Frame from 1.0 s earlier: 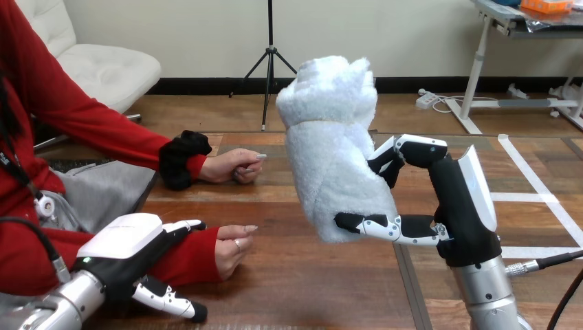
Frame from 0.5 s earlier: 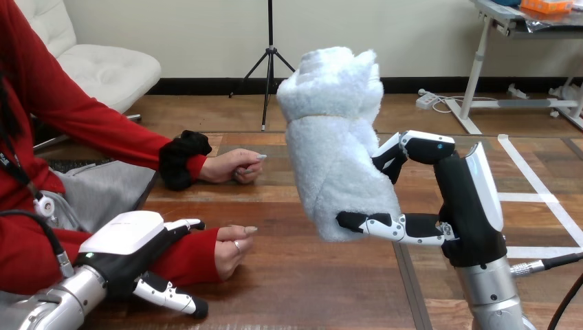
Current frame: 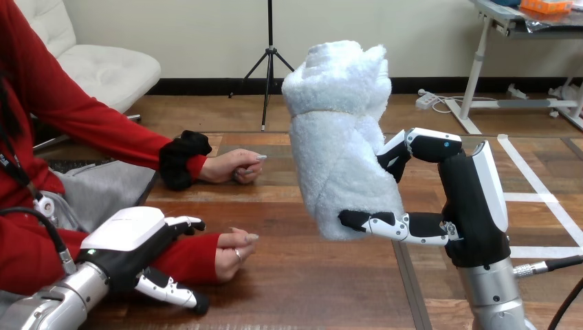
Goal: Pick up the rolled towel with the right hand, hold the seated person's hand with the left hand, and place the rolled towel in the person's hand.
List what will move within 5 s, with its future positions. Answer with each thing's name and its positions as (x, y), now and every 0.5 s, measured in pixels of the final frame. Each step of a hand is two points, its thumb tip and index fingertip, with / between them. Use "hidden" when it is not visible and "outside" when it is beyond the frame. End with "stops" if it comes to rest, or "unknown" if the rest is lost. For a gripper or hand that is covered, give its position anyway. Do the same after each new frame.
white rolled towel: (340, 139) (342, 141) (343, 142) (345, 143) (343, 150) (339, 162) (335, 174) (332, 180) (326, 189) (314, 198) (301, 207)
left robot hand: (206, 305)/(204, 226) (200, 290)/(200, 236) (200, 290)/(200, 239) (200, 290)/(200, 242) (200, 293)/(200, 245) (200, 298)/(199, 249) (200, 303)/(199, 252) (201, 306)/(201, 255) (205, 303)/(205, 251) (212, 297)/(212, 245) (219, 290)/(219, 239)
right robot hand: (340, 217)/(377, 161) (340, 220)/(378, 163) (341, 219)/(379, 164) (341, 219)/(380, 164) (340, 223)/(377, 170) (336, 231)/(371, 180) (333, 239)/(365, 189) (330, 241)/(361, 193) (324, 249)/(353, 200) (314, 258)/(342, 208) (304, 268)/(330, 216)
human hand (with ring, person's right) on the left: (258, 237)/(248, 232) (261, 245)/(249, 238) (265, 249)/(252, 240) (270, 252)/(255, 242) (271, 256)/(257, 246) (270, 260)/(259, 251) (270, 264)/(260, 257) (271, 270)/(266, 265) (275, 269)/(279, 271) (278, 263)/(291, 280) (280, 256)/(302, 289)

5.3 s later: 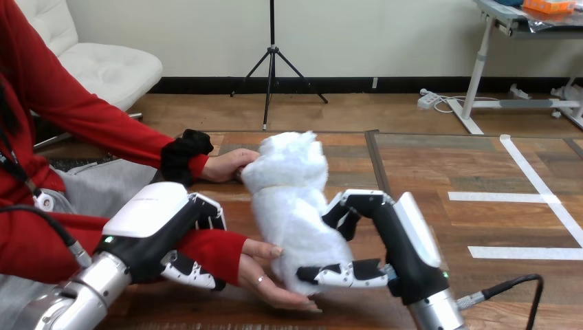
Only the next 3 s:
white rolled towel: (293, 212) (286, 217) (289, 224) (286, 233) (288, 234) stops
left robot hand: (223, 286)/(223, 235) (228, 282)/(230, 231) (230, 282)/(234, 232) (229, 286)/(236, 235) (230, 286)/(238, 236) stops
right robot hand: (298, 273)/(322, 221) (289, 282)/(315, 228) (287, 292)/(317, 239) (280, 305)/(313, 253) (281, 304)/(315, 253) stops
human hand (with ring, person's right) on the left: (281, 252)/(308, 294) (279, 260)/(307, 301) (277, 272)/(304, 310) (267, 289)/(297, 319) (270, 288)/(299, 320) (272, 287)/(301, 320) (276, 284)/(304, 319)

